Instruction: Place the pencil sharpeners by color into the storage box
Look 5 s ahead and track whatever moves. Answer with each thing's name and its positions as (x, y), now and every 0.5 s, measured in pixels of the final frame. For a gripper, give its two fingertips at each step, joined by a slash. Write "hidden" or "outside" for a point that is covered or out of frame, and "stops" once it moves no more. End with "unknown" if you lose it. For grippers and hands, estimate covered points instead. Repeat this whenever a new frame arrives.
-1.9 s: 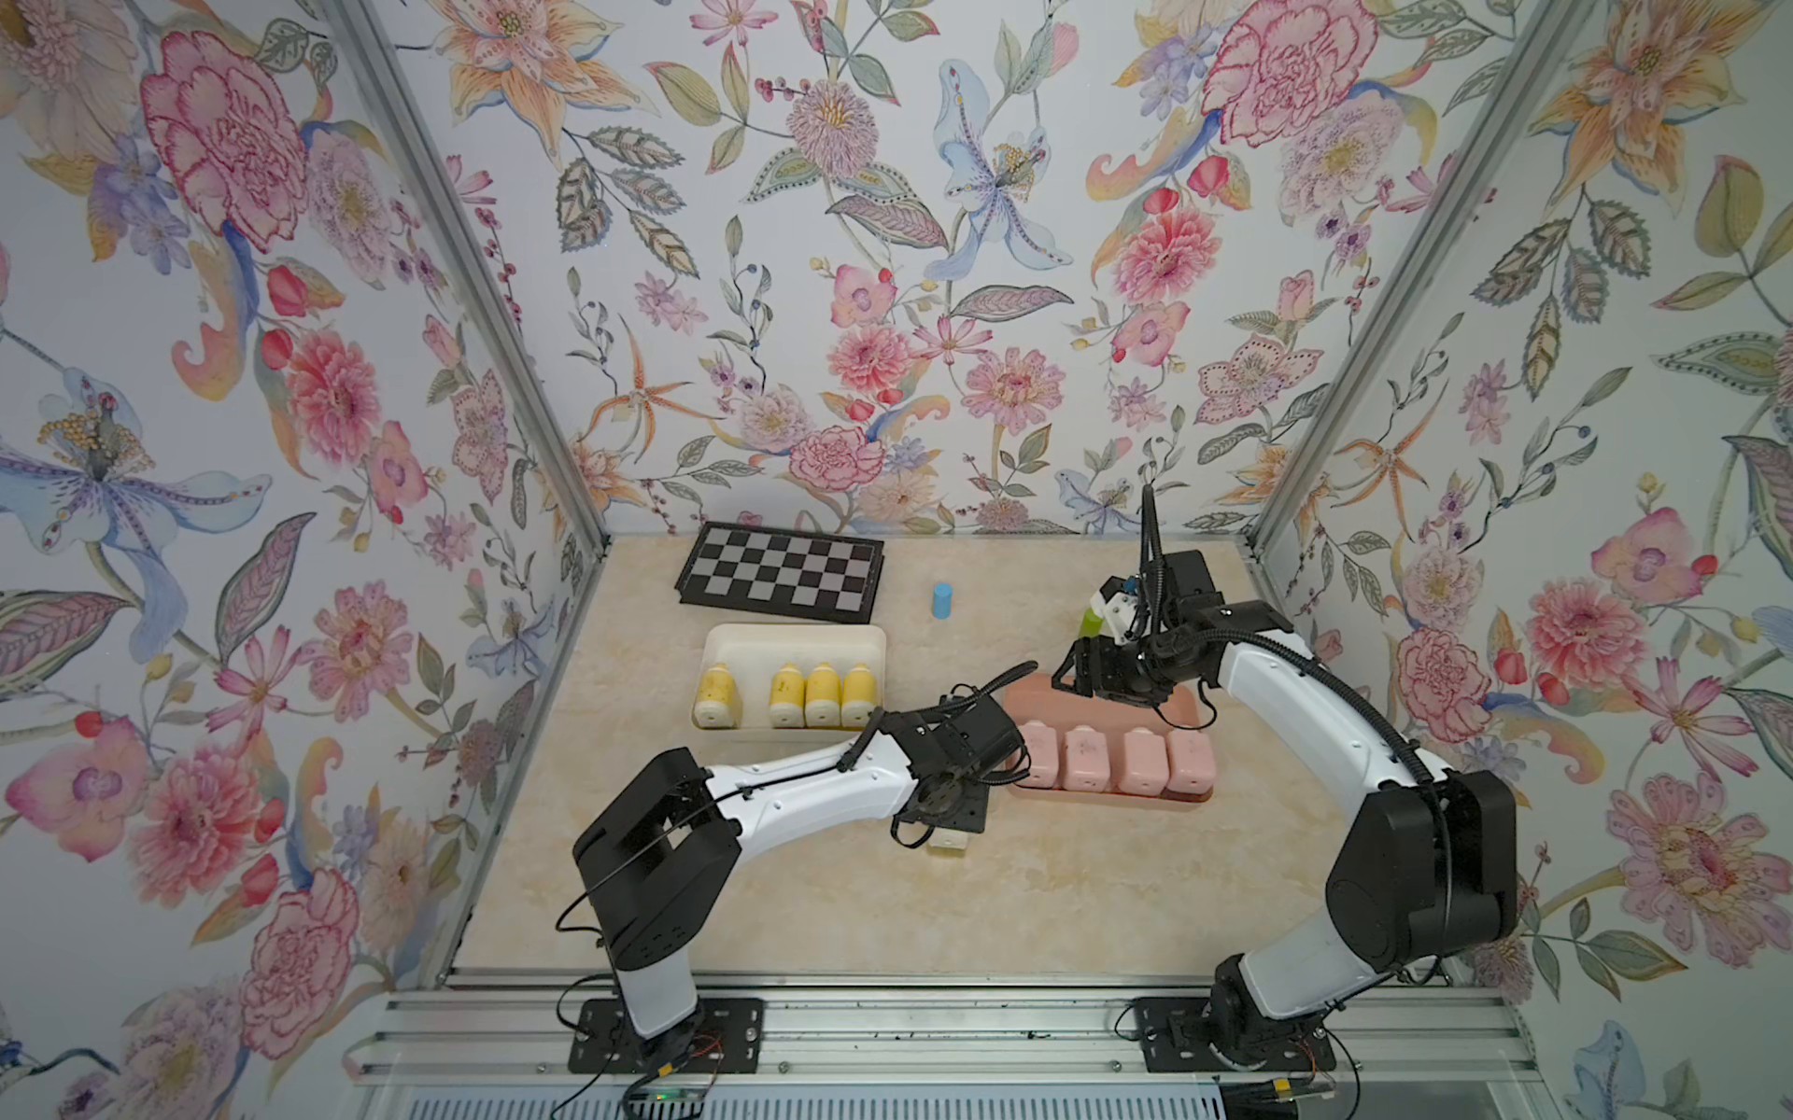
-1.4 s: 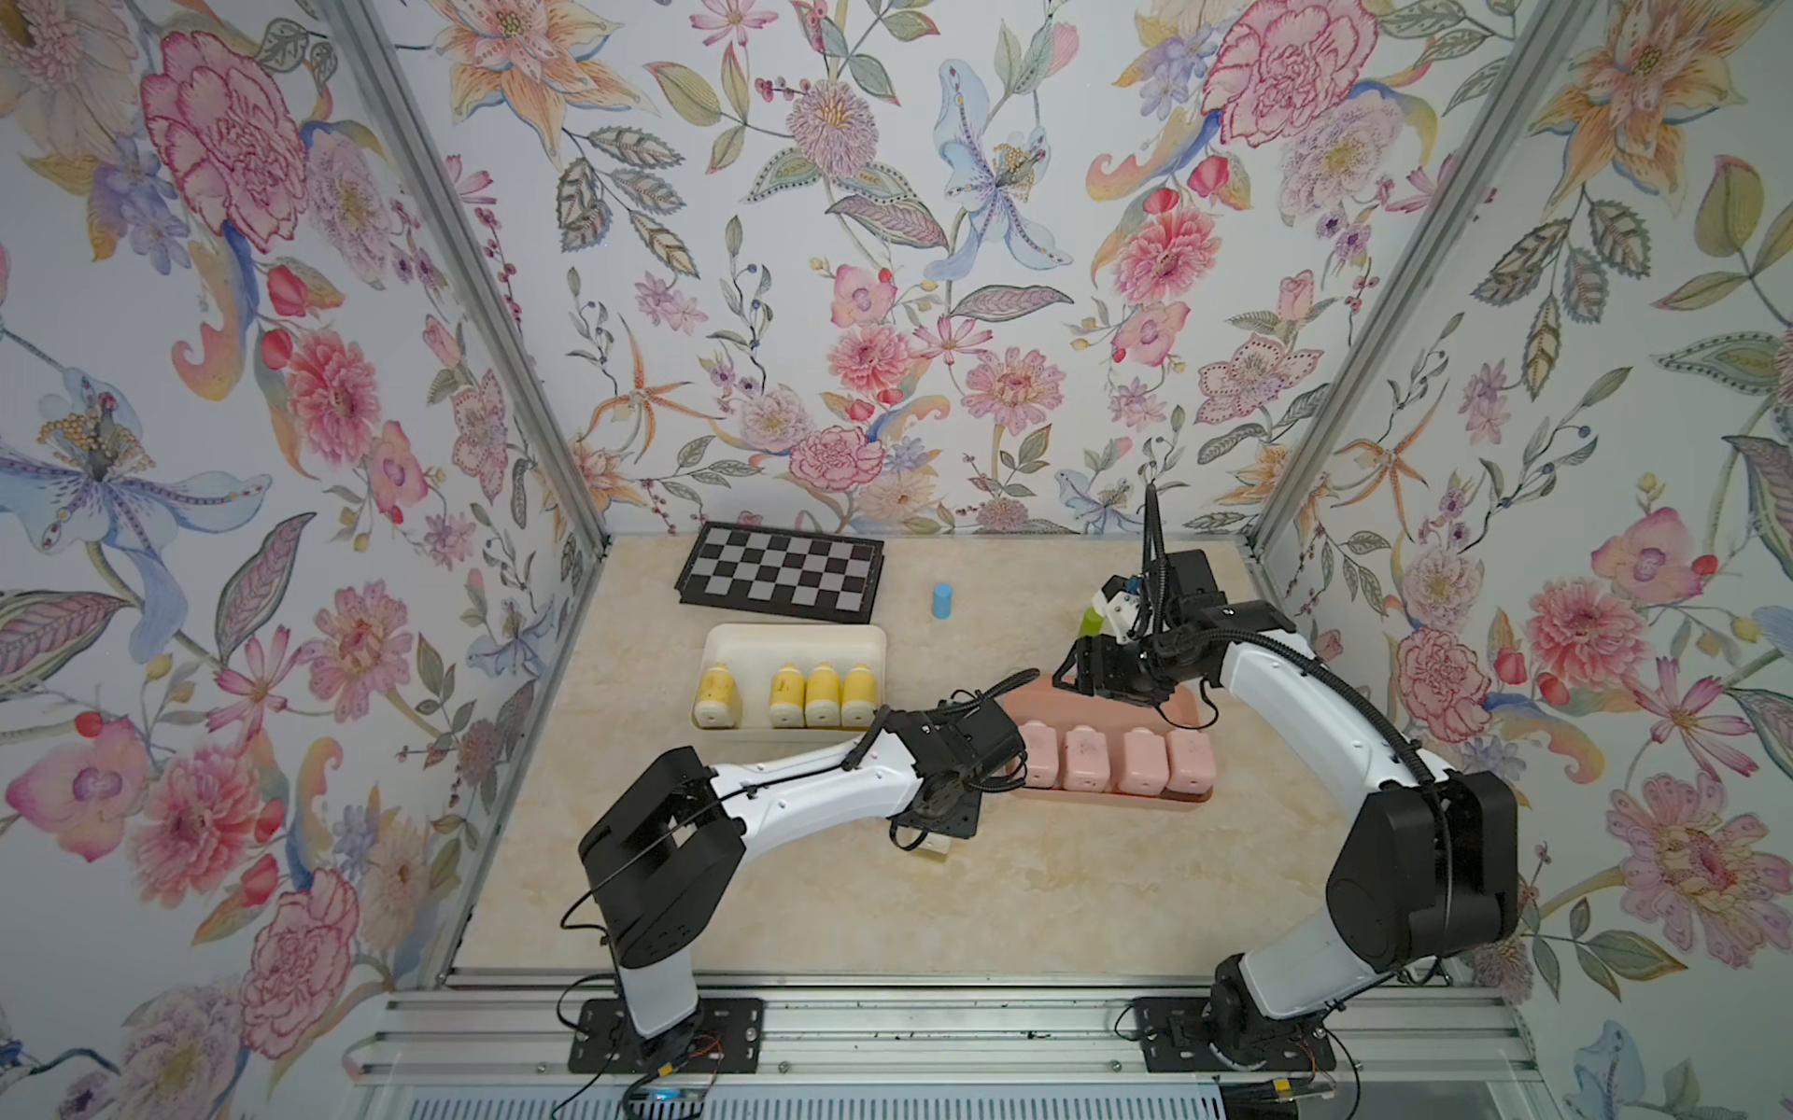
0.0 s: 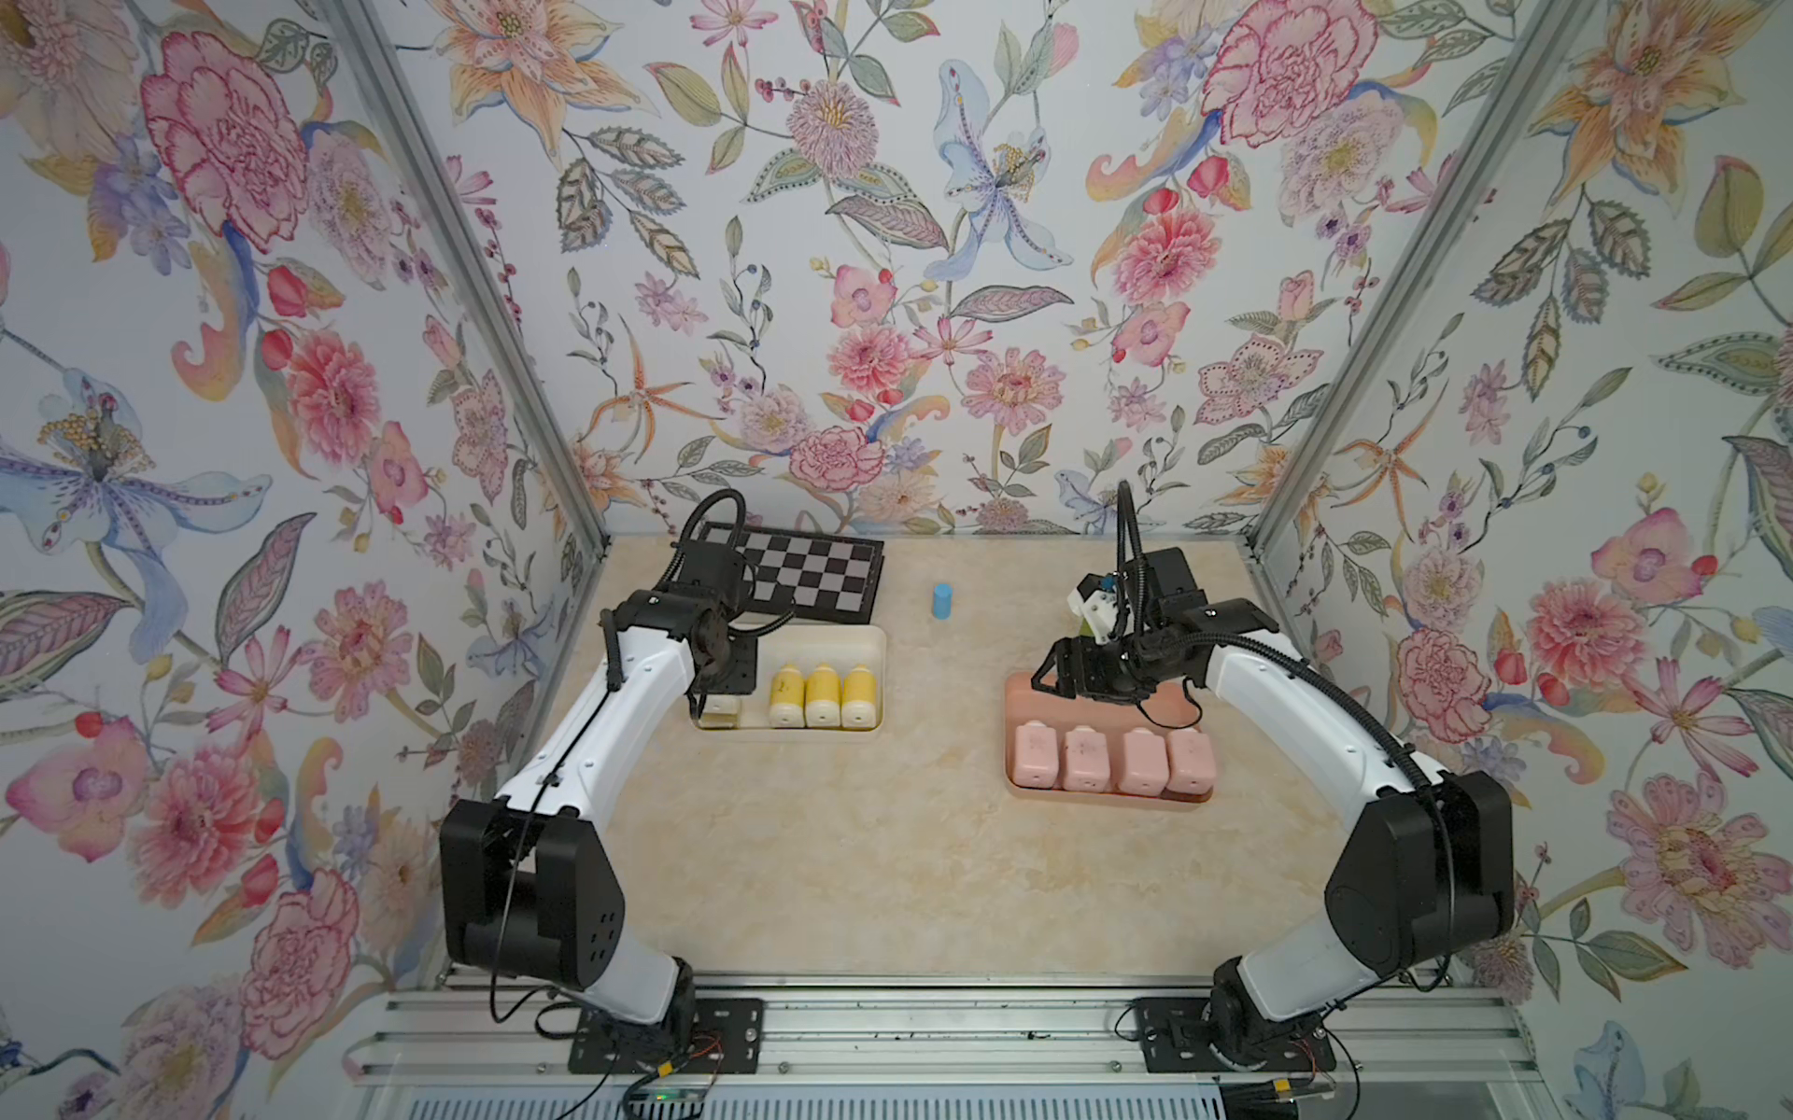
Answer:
robot's left gripper: (704, 676)/(741, 676) (717, 652)/(753, 652) (726, 651)/(761, 651) (732, 668)/(766, 668) (736, 676)/(770, 675) (736, 684)/(769, 683) stops

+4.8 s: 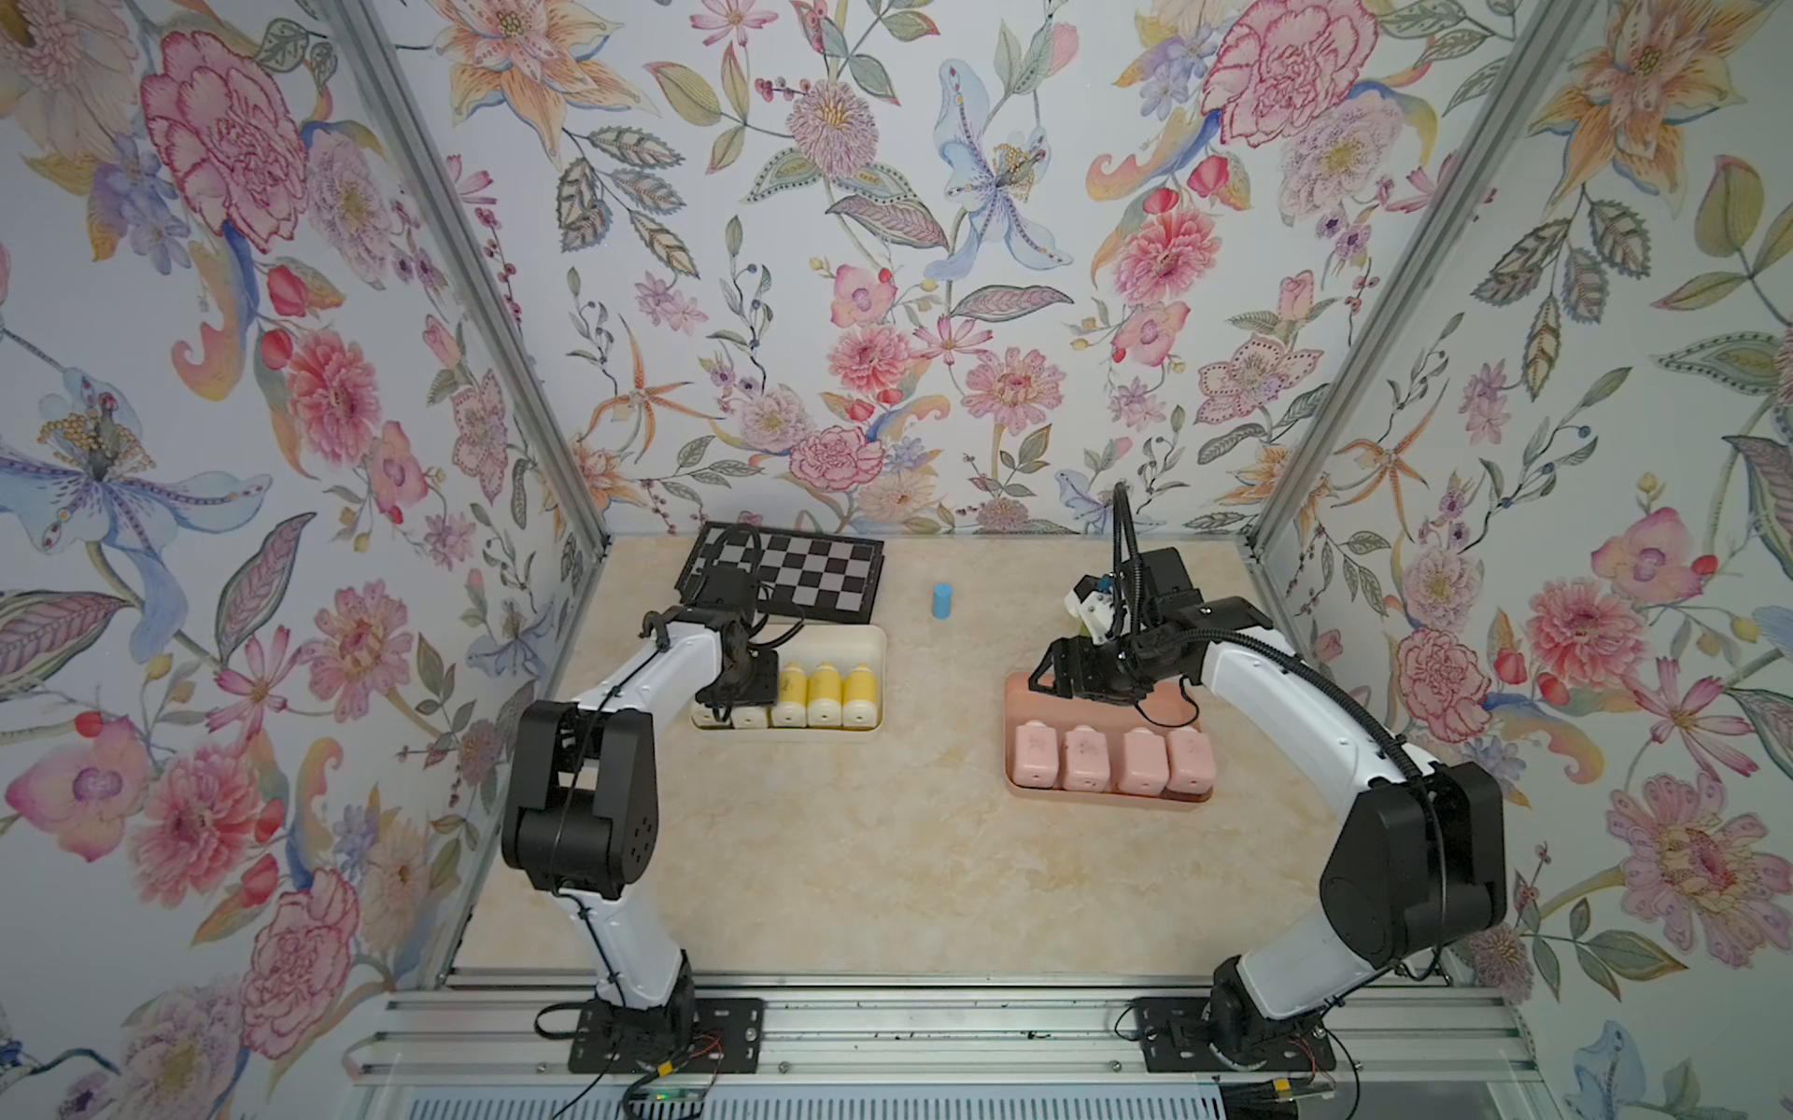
robot's left gripper: (736, 696)/(769, 694) (735, 696)/(770, 693) (728, 695)/(771, 691) (723, 686)/(769, 682) (720, 666)/(768, 661) (706, 655)/(775, 645) (666, 640)/(742, 629) (626, 683)/(705, 668) (609, 708)/(686, 688) stops
robot's right gripper: (1030, 684)/(1071, 690) (1030, 684)/(1071, 690) (1030, 684)/(1071, 690) (1030, 684)/(1071, 690) (1030, 684)/(1071, 690) (1031, 683)/(1075, 690) (1049, 666)/(1111, 674) (1089, 641)/(1158, 643) (1106, 652)/(1178, 651) (1143, 678)/(1217, 681) (1157, 666)/(1231, 672)

